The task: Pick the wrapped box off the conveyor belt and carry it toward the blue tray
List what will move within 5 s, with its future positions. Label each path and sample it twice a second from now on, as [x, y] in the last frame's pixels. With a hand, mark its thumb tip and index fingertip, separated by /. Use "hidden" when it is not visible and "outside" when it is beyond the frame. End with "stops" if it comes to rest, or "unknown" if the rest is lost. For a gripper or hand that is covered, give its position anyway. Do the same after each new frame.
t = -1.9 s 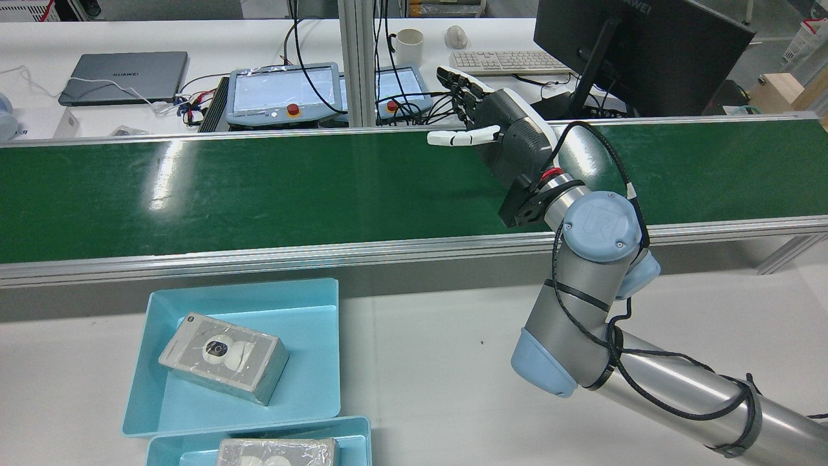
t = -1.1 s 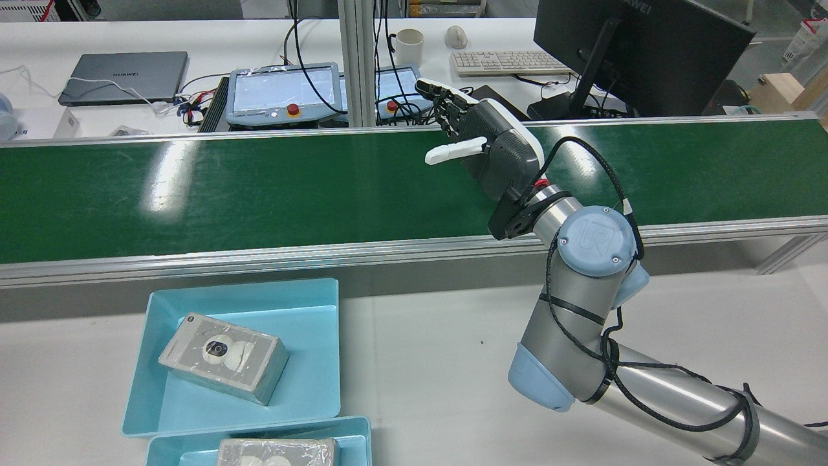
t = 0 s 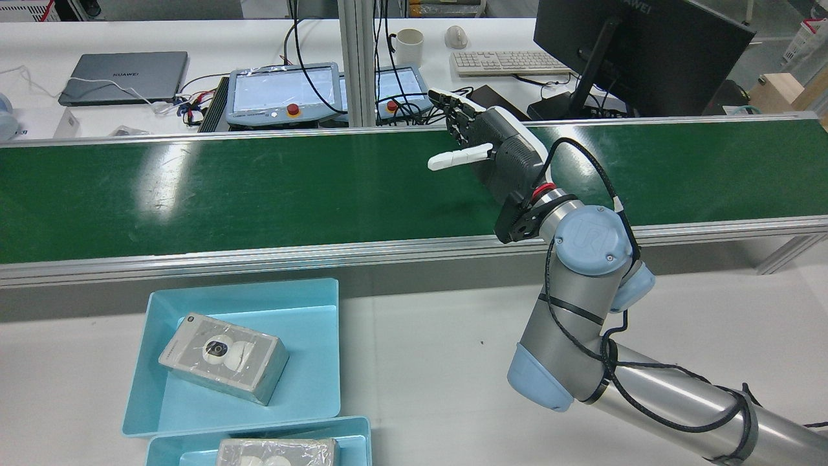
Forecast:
plastic-wrapped white box: hidden hidden [6, 160] [25, 159] [54, 158] [76, 157] [106, 156] [150, 154] [187, 153] [219, 151] [253, 150]

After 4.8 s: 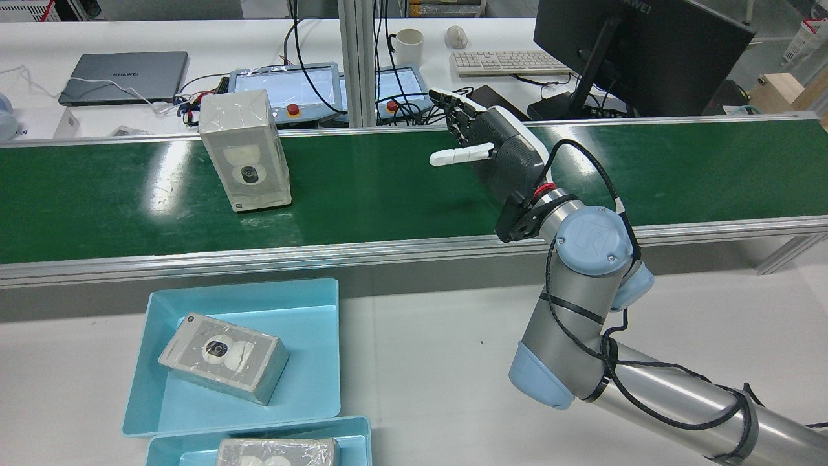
plastic-wrapped white box: [245, 150] [270, 149] [315, 148] [337, 146] [367, 145] [403, 144] [428, 140] [379, 125] [329, 110] [273, 111] [173, 217]
five-fingered robot hand: [432, 159]/[431, 89] [433, 163]/[433, 94] [430, 161]/[430, 95] [431, 152]/[430, 86] [429, 163]/[426, 95] [425, 164]/[425, 100] [414, 162]/[416, 102] [367, 157]/[365, 90] [319, 152]/[313, 78] [266, 162]/[253, 80] [173, 270]/[144, 177]

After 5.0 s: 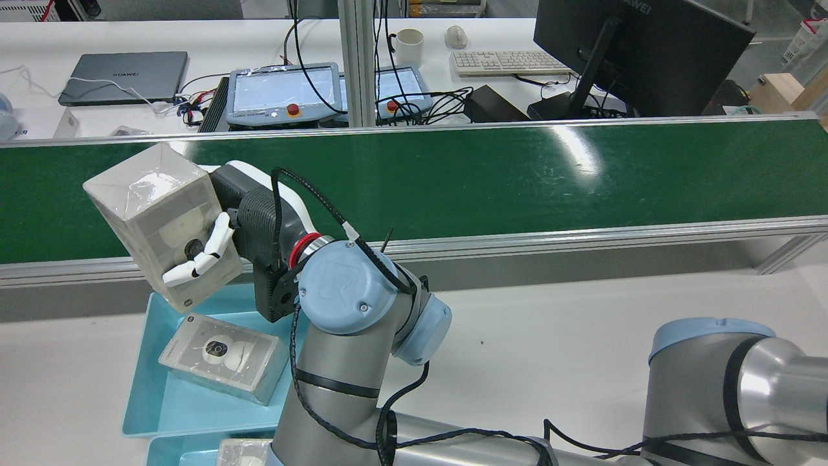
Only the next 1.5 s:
plastic-wrapped white box: [166, 225] [148, 259] [176, 330] [204, 402]
five-fingered robot hand: [166, 278]/[136, 185] [145, 313]/[118, 217] [115, 303]/[92, 211] [86, 292]/[67, 205]

